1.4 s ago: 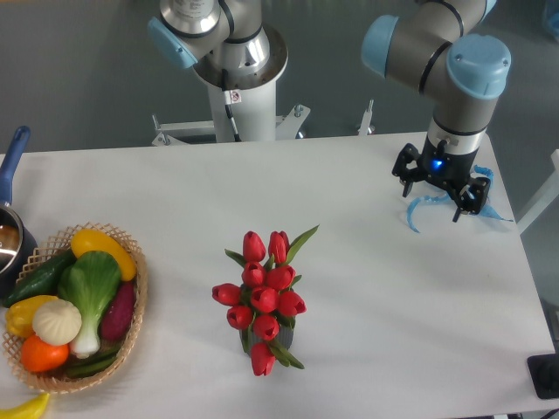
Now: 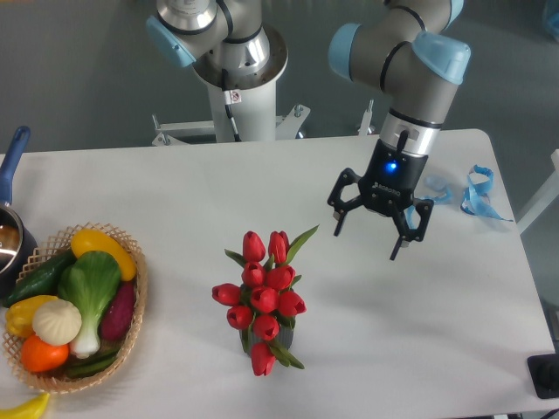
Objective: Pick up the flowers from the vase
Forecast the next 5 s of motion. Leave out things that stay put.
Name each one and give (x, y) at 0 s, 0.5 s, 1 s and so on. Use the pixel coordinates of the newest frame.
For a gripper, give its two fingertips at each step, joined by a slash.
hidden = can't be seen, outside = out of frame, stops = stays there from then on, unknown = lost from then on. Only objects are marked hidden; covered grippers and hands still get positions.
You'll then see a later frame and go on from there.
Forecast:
red tulip bouquet: (264, 299) (264, 299) (264, 299) (259, 299) (254, 299) (252, 297) (253, 293) (259, 289) (268, 284) (278, 278) (315, 254)
gripper: (393, 255)/(341, 234) (353, 267)/(302, 239) (323, 298)/(276, 264) (314, 328)/(269, 290) (291, 331)/(249, 291) (297, 325)/(254, 286) (283, 314)/(241, 275) (258, 315)/(235, 292) (255, 302)/(255, 302) (262, 295)/(262, 295) (267, 290)/(267, 290)

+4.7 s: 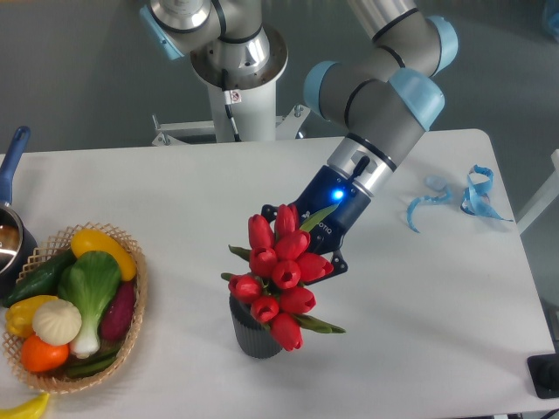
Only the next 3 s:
red tulip bouquet: (281, 277) (332, 243) (383, 208) (402, 202) (412, 204) (409, 211) (401, 217)
gripper: (262, 293)/(262, 293) (274, 289)/(274, 289) (336, 242)/(336, 242) (404, 200)/(404, 200) (411, 226)/(411, 226) (406, 228)/(406, 228) (400, 214)/(400, 214)

